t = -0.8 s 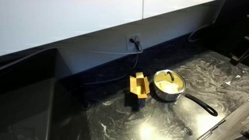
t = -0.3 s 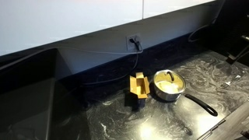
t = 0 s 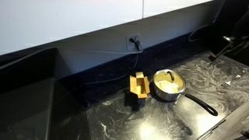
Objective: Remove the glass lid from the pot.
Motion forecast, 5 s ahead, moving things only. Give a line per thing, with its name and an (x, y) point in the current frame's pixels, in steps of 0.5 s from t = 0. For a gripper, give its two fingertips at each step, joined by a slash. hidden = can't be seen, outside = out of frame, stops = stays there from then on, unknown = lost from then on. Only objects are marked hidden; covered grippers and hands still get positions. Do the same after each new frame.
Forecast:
glass lid: (170, 81) (170, 81) (170, 81) (170, 81) (170, 81) (170, 81) (168, 81) (173, 77) (177, 72) (189, 70) (200, 68)
gripper: (229, 53)/(211, 59) (197, 61)/(184, 67) (196, 63)/(182, 69) (183, 69)/(170, 73) (177, 73)/(165, 76) (172, 73)/(164, 75) (169, 73)/(167, 74) (170, 72)/(168, 72) (177, 64)/(175, 64) (186, 61)/(183, 62) (202, 58)/(200, 58)

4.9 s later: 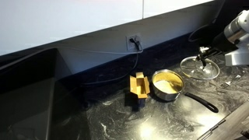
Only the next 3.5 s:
glass lid: (200, 68) (202, 68) (204, 68) (203, 70) (199, 72) (196, 75) stops
gripper: (200, 59)/(198, 59) (212, 55)/(210, 55) (211, 60)/(209, 59) (203, 65)/(201, 65) (199, 68)/(197, 67) (202, 66)/(192, 64) (209, 62)/(194, 60) (209, 71)/(193, 69)

